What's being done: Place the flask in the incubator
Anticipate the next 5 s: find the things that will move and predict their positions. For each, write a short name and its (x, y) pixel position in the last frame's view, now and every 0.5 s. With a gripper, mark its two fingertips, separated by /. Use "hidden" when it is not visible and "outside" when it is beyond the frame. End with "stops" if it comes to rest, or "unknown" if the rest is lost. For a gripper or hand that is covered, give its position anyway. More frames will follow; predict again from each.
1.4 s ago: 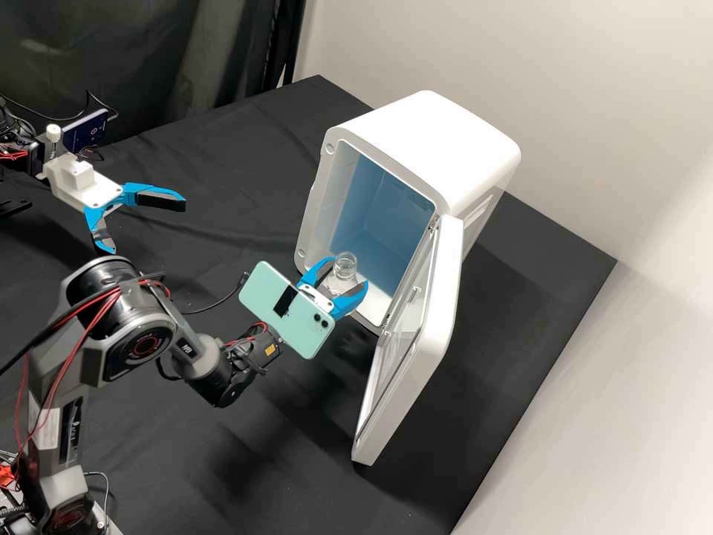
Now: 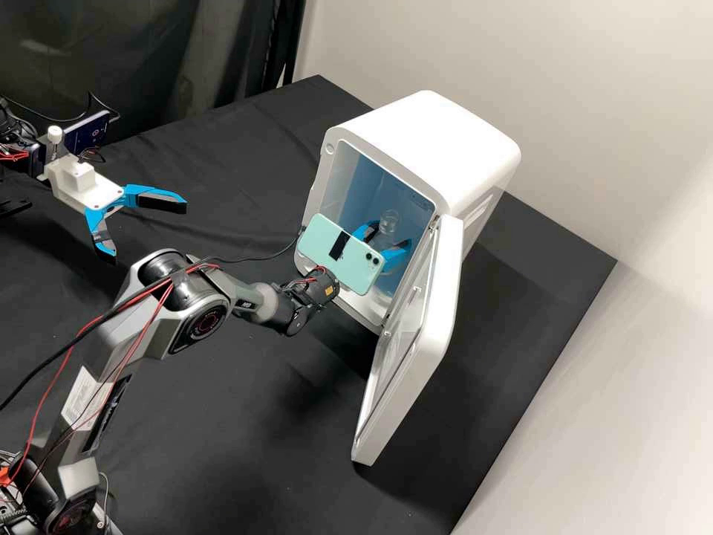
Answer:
clear glass flask: (384, 235) (391, 236) (397, 231) (398, 230) (398, 233) (393, 239) (386, 245) stops
robot's right gripper: (392, 257) (402, 255) (405, 254) (404, 256) (394, 262) (392, 266) (389, 267) (388, 267) (387, 268) (387, 272) (389, 276)

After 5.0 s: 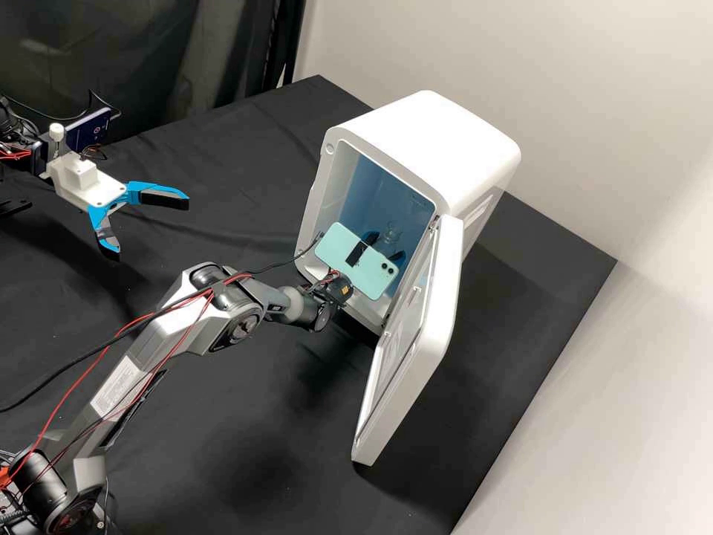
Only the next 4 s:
robot's left gripper: (112, 248)/(181, 200) (112, 248)/(181, 200) (112, 248)/(181, 200) (111, 245)/(180, 197) (111, 245)/(180, 197) (111, 245)/(180, 197) (111, 245)/(180, 197) (110, 244)/(179, 196) (107, 234)/(176, 184)
robot's right gripper: (388, 267) (387, 268) (387, 272) (388, 276) (391, 276) (390, 275) (385, 271) (348, 292) (305, 327)

